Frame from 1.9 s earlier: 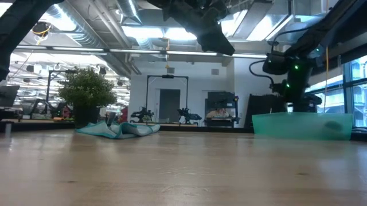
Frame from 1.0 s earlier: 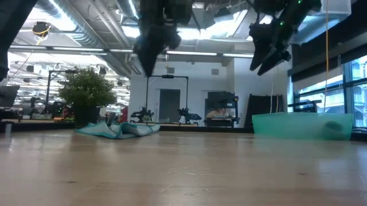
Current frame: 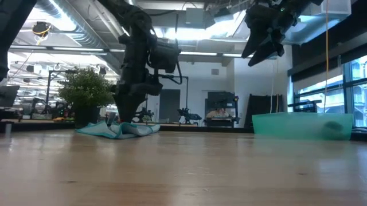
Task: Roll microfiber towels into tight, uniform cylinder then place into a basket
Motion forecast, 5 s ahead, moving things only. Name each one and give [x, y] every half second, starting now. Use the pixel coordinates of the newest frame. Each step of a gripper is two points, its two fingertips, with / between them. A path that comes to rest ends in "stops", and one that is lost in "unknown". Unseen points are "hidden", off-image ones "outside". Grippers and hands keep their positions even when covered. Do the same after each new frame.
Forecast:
gray microfiber towel with teal edging: [118, 130] [118, 130] [118, 130] [119, 130] [118, 130] [112, 129] [105, 128] [97, 128] stops
robot's left gripper: [124, 123]/[127, 124] [83, 117]/[85, 119] [77, 127]/[78, 129] [80, 132]/[80, 133] [76, 132]/[76, 133] [63, 125]/[63, 125] [56, 105]/[56, 105] [33, 99]/[33, 99] [29, 98]/[29, 98] stops
robot's right gripper: [242, 57]/[248, 65] [241, 57]/[248, 66] [235, 51]/[242, 61] [234, 51]/[242, 61] [234, 51]/[242, 61] [229, 46]/[236, 56] [193, 52]/[196, 64] [149, 87]/[154, 94] [128, 111]/[134, 115] [130, 125]/[136, 125] [135, 127]/[137, 127]

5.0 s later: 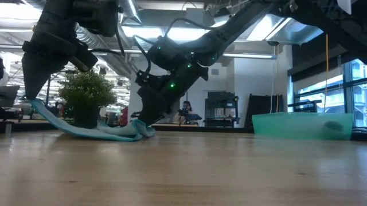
gray microfiber towel with teal edging: [96, 128] [96, 128] [96, 128] [96, 128] [96, 129] [96, 129] [96, 129] [97, 129] [98, 128] [104, 121] [127, 97]
robot's left gripper: [30, 99]/[30, 99] [32, 99]/[32, 99] [33, 99]/[33, 99] [35, 100]/[35, 100] [38, 100]/[38, 100] [39, 100]/[39, 100] [39, 100]/[39, 100] [40, 100]/[40, 100] [40, 101]/[40, 101] [42, 95]/[42, 95] [75, 47]/[75, 47]
robot's right gripper: [135, 127]/[137, 127] [132, 121]/[132, 121] [129, 118]/[131, 119] [133, 125]/[137, 125] [134, 125]/[136, 125] [134, 124]/[134, 124] [131, 122]/[134, 122] [132, 129]/[134, 129] [135, 129]/[135, 129] [149, 87]/[149, 87] [178, 37]/[178, 37]

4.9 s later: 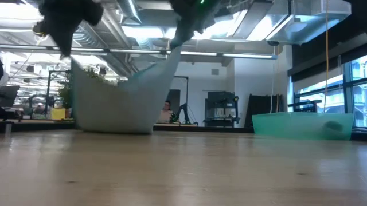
gray microfiber towel with teal edging: [119, 102] [156, 77] [170, 78] [171, 88] [163, 102] [159, 112] [159, 118] [160, 123] [163, 125] [163, 126] [163, 129]
robot's left gripper: [67, 58]/[67, 58] [103, 19]/[103, 19] [115, 26]/[115, 26] [111, 31]/[111, 31] [70, 50]/[70, 50] [55, 68]/[55, 68] [74, 87]/[74, 87] [88, 103]/[88, 103] [95, 103]/[95, 103] [96, 104]/[96, 104] [97, 103]/[101, 103]
robot's right gripper: [172, 47]/[172, 47] [198, 14]/[198, 14] [212, 27]/[212, 27] [223, 41]/[223, 41] [235, 66]/[235, 66] [247, 84]/[247, 84] [230, 103]/[230, 103] [224, 104]/[224, 104] [222, 104]/[222, 104] [221, 104]/[221, 103] [214, 102]/[217, 101]

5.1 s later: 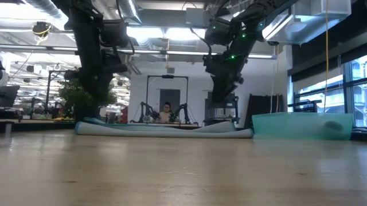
gray microfiber towel with teal edging: [163, 130] [163, 130] [163, 130] [163, 130] [163, 130] [163, 130] [163, 130] [163, 130] [162, 130] [154, 131] [149, 132]
robot's left gripper: [100, 103]/[104, 103] [121, 114]/[123, 112] [134, 131]/[136, 131] [135, 125]/[137, 126] [159, 105]/[161, 104] [180, 123]/[181, 122] [177, 123]/[179, 123] [131, 118]/[132, 118] [105, 136]/[106, 136] [114, 131]/[114, 130] [90, 129]/[91, 130]
robot's right gripper: [212, 102]/[216, 102] [210, 117]/[213, 122] [216, 128]/[218, 132] [218, 132]/[221, 135] [219, 132]/[221, 135] [219, 132]/[222, 135] [219, 132]/[222, 136] [219, 132]/[222, 136] [218, 133]/[222, 135] [214, 125]/[218, 127] [213, 127]/[215, 130]

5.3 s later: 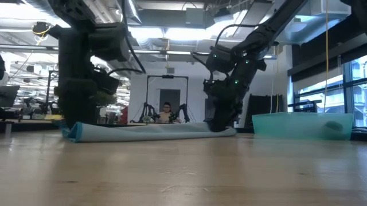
gray microfiber towel with teal edging: [146, 132] [134, 135] [137, 135] [141, 136] [144, 136] [144, 136] [144, 136] [148, 133] [154, 128] [163, 125] [170, 125]
robot's left gripper: [73, 138]/[73, 138] [80, 137]/[80, 135] [89, 122]/[89, 122] [72, 140]/[72, 140] [93, 139]/[93, 137] [108, 102]/[109, 98] [105, 95]/[105, 92] [102, 95]/[103, 91] stops
robot's right gripper: [213, 129]/[216, 130] [205, 133]/[209, 134] [196, 111]/[197, 115] [192, 132]/[193, 135] [190, 127]/[191, 129] [205, 94]/[192, 99] [206, 128]/[190, 127] [198, 150]/[189, 147] [183, 124]/[183, 124] [179, 108]/[179, 108] [189, 111]/[189, 111]

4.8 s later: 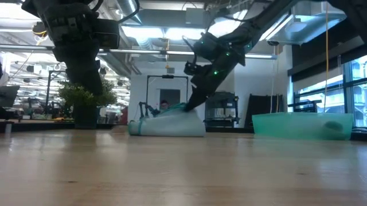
gray microfiber towel with teal edging: [169, 124] [171, 125] [171, 126] [169, 128] [166, 130] [162, 133] [159, 134] [160, 130] [160, 126] stops
robot's left gripper: [101, 95]/[100, 91] [101, 95]/[100, 91] [101, 95]/[100, 91] [101, 95]/[101, 91] [103, 95]/[103, 91] [105, 95]/[105, 91] [105, 95]/[105, 91] [105, 94]/[105, 91] [105, 94]/[105, 91] [113, 98]/[113, 96] [129, 101]/[129, 100]
robot's right gripper: [185, 109]/[185, 109] [188, 111]/[188, 110] [187, 111]/[188, 111] [176, 98]/[177, 100] [197, 134]/[196, 134] [206, 145]/[202, 146] [205, 149]/[204, 148] [193, 127]/[193, 127] [187, 116]/[187, 116] [186, 108]/[186, 108] [185, 108]/[185, 108]

